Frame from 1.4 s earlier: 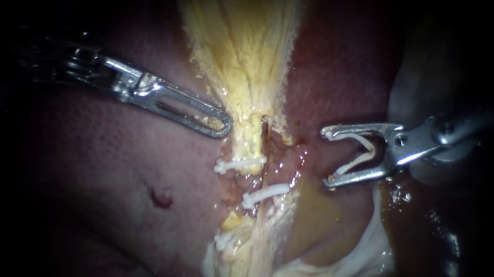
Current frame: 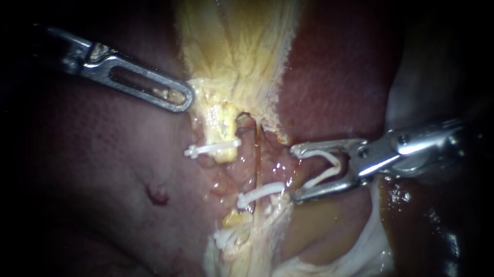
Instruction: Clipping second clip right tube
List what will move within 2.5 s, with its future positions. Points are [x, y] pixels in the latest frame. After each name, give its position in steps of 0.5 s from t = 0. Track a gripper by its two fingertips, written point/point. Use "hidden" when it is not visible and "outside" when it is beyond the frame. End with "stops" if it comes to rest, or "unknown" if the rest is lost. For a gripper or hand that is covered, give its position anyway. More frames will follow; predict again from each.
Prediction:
white surgical clip: [321, 167] [292, 174] [278, 176] [273, 186] [268, 196] [263, 206]
right gripper: [292, 150]/[294, 198] [267, 158]/[266, 200] [254, 162]/[252, 202] [246, 173]/[248, 212] [238, 185]/[244, 223] [229, 196]/[240, 234]

